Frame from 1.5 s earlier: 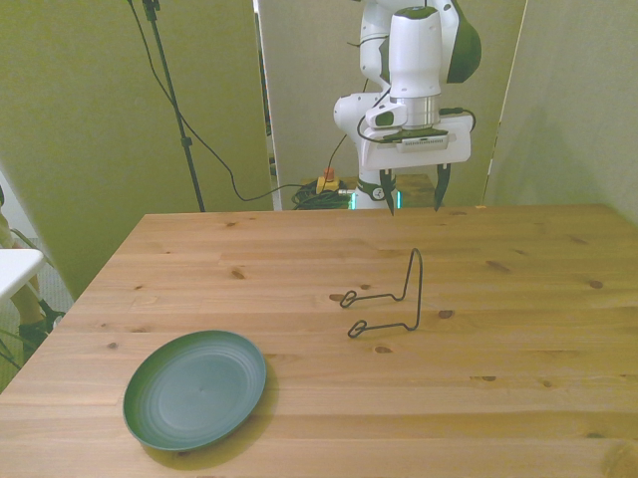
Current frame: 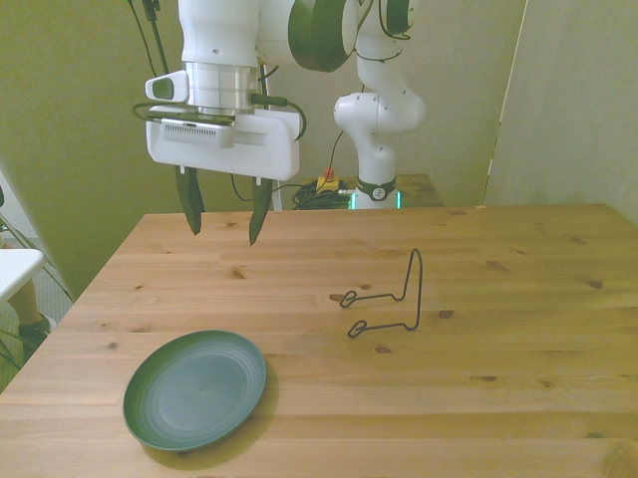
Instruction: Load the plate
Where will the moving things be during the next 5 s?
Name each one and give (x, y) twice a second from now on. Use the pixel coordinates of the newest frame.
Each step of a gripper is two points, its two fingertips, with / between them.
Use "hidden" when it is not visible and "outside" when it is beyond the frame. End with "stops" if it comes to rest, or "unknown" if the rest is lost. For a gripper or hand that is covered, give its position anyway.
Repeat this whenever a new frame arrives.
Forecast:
green plate: (195, 390) (195, 390) (195, 390) (195, 390) (195, 390) (195, 390) (195, 390) (188, 390) (176, 387) (175, 371) (195, 300)
robot gripper: (196, 235)/(251, 246) (191, 267)/(250, 282) (202, 298)/(261, 318) (200, 335)/(258, 357) (220, 354)/(279, 373) (220, 363)/(277, 384) (214, 369)/(266, 390) (219, 374)/(255, 389) (225, 378)/(241, 384) (228, 375)/(234, 378) (250, 289)/(255, 291)

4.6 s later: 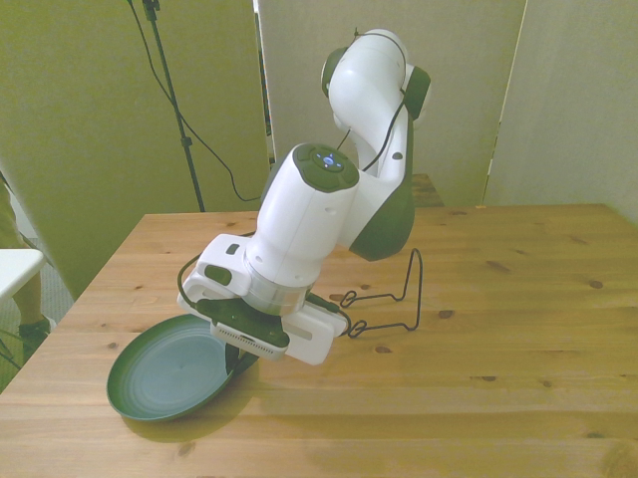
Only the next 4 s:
green plate: (174, 367) (200, 283) (247, 234) (319, 235) (376, 238) (394, 243) (399, 251) (395, 260) (393, 265)
robot gripper: (228, 374)/(232, 376) (256, 267)/(261, 269) (292, 204)/(297, 204) (357, 196)/(363, 193) (405, 193)/(409, 189) (418, 196)/(422, 192) (418, 202)/(421, 197) (414, 212)/(417, 207) (412, 216)/(415, 212)

